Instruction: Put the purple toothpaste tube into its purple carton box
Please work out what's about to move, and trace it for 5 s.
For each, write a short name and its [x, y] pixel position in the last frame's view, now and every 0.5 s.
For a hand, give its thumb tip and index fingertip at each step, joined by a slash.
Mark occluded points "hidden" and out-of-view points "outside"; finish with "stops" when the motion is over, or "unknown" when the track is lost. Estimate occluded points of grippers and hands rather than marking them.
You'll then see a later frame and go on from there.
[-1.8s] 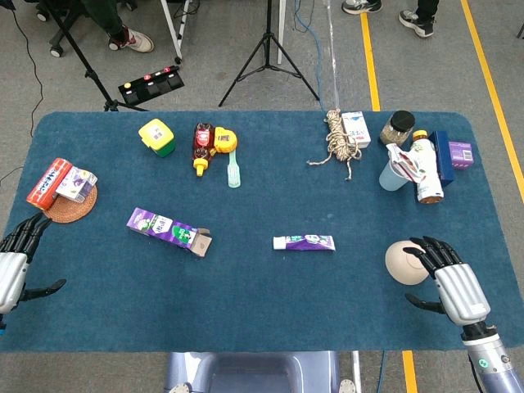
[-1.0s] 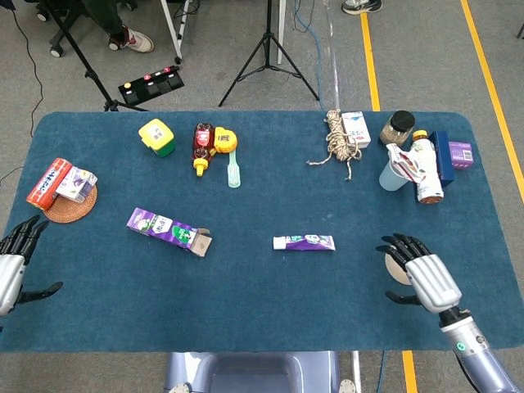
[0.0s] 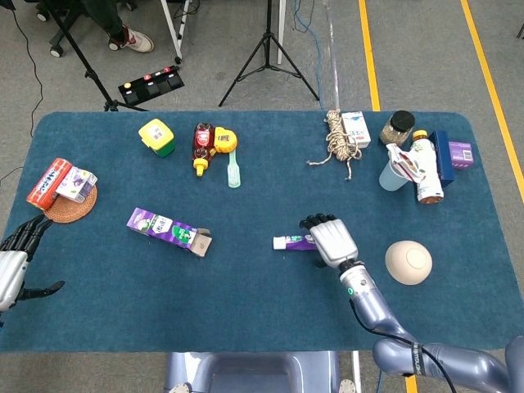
purple toothpaste tube: [304, 242] [304, 241] [304, 241] [302, 240] [301, 239] [306, 239] [315, 238] [316, 241] [313, 245] [305, 241] [301, 238]
purple carton box: [169, 232] [169, 232] [169, 232] [169, 232] [169, 232] [169, 232] [169, 232] [170, 232] [173, 230] [197, 234] [221, 237]
left robot hand: [65, 282]/[52, 219] [64, 283]/[51, 221] [64, 284]/[51, 222] [65, 283]/[53, 221] [77, 276]/[75, 216] [116, 259]/[137, 206] [133, 249]/[161, 204] [149, 247]/[172, 210] [151, 242]/[169, 213] [176, 245]/[195, 215] [199, 248]/[218, 217]
right robot hand: [316, 263]/[300, 224] [316, 256]/[304, 224] [316, 251]/[307, 225] [314, 251]/[304, 227] [313, 251]/[303, 227] [315, 249]/[308, 229] [322, 248]/[317, 227] [323, 250]/[318, 230] [320, 254]/[314, 233] [313, 251]/[308, 230] [309, 248]/[305, 228]

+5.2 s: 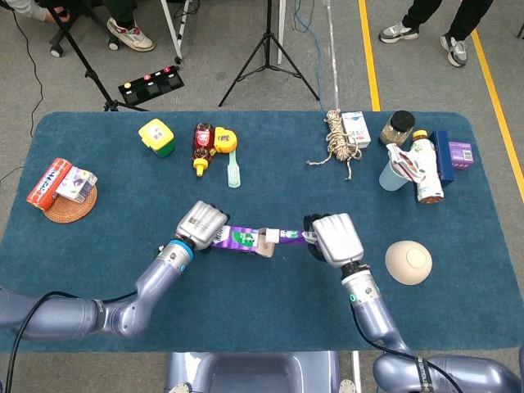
purple toothpaste tube: [302, 237] [299, 240] [296, 241] [294, 241] [286, 243] [285, 245] [284, 246] [291, 242] [298, 225] [287, 202] hidden
purple carton box: [232, 237] [235, 232] [240, 232] [246, 234] [257, 237] [263, 239] [263, 238] [261, 236] [263, 225] [249, 208] [248, 212]
left robot hand: [210, 249]/[228, 218] [212, 245]/[231, 213] [218, 245]/[237, 212] [224, 247]/[242, 213] [235, 250]/[254, 216] [241, 251]/[259, 218] [241, 249]/[257, 216] [239, 250]/[253, 217] [247, 243]/[253, 210] [238, 229]/[238, 196] [235, 231]/[238, 199]
right robot hand: [310, 247]/[305, 227] [308, 249]/[303, 229] [305, 250]/[300, 230] [304, 250]/[299, 230] [298, 255]/[291, 233] [293, 256]/[290, 232] [304, 245]/[297, 193] [329, 231]/[326, 175] [347, 220]/[350, 165] [368, 204]/[378, 149] [377, 203]/[389, 147]

